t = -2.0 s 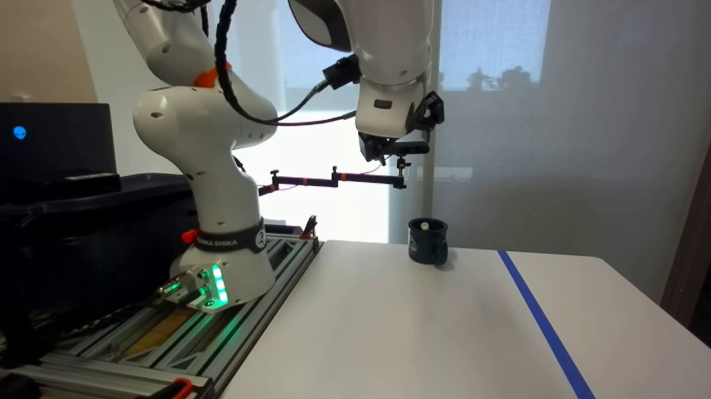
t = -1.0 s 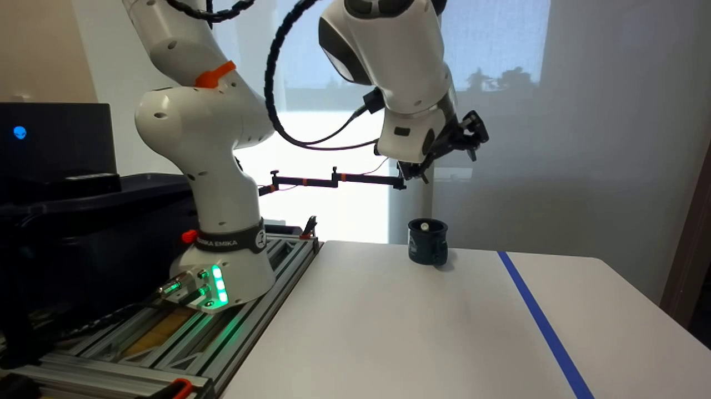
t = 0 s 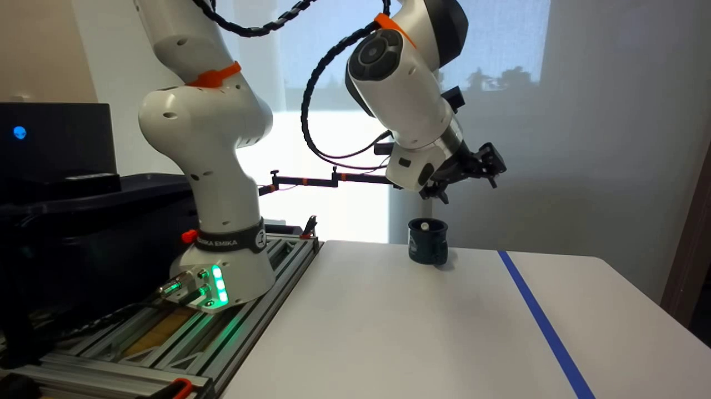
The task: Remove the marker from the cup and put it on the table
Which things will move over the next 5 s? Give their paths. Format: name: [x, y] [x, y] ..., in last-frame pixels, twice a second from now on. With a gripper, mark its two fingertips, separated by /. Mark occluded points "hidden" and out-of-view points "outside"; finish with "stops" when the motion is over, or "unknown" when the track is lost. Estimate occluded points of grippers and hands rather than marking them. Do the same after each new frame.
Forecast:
gripper: [446, 201]/[490, 186] [446, 201]/[490, 187] [445, 205]/[489, 190] [437, 216]/[479, 204] [428, 226]/[468, 216] [423, 227]/[462, 220] [419, 220]/[458, 218] [408, 219]/[444, 220] [400, 222]/[435, 225] stops

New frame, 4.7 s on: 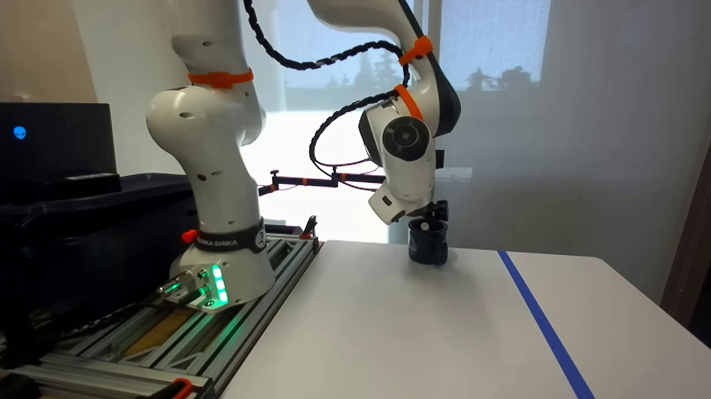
marker with red cap: [427, 241] [427, 241] [427, 241] [427, 241] [427, 241] [430, 240] [433, 238] [439, 229] [454, 210] [469, 213] [466, 235]
gripper: [397, 219]/[432, 222] [402, 220]/[431, 223] [405, 221]/[432, 222] [408, 225]/[434, 226] [413, 227]/[434, 228] [419, 227]/[431, 228] [422, 227]/[430, 228] [424, 219]/[432, 219] [441, 199]/[449, 198] [463, 199]/[473, 197] [450, 237]/[460, 237]

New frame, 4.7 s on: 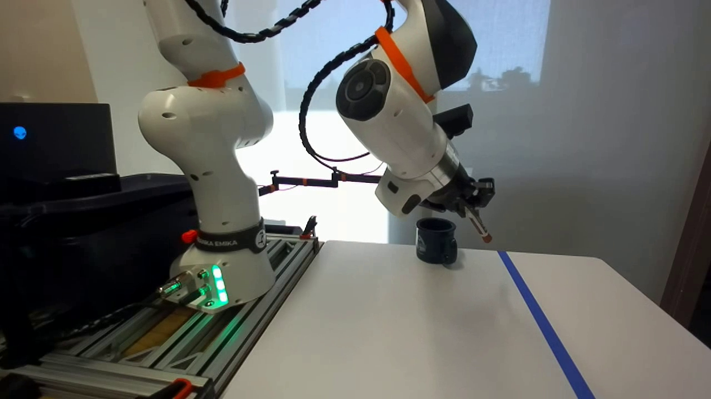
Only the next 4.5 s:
marker with red cap: [477, 222] [457, 247] [438, 272] [435, 280] [436, 292] [471, 307] [518, 322] [564, 337] [618, 353] [681, 372]
gripper: [463, 214]/[473, 213] [439, 249]/[448, 250] [427, 263]/[436, 265] [419, 278]/[428, 280] [410, 290]/[429, 292] [400, 284]/[442, 283] [404, 281]/[446, 271] [406, 283]/[443, 265] [418, 277]/[452, 256] [418, 277]/[452, 256]

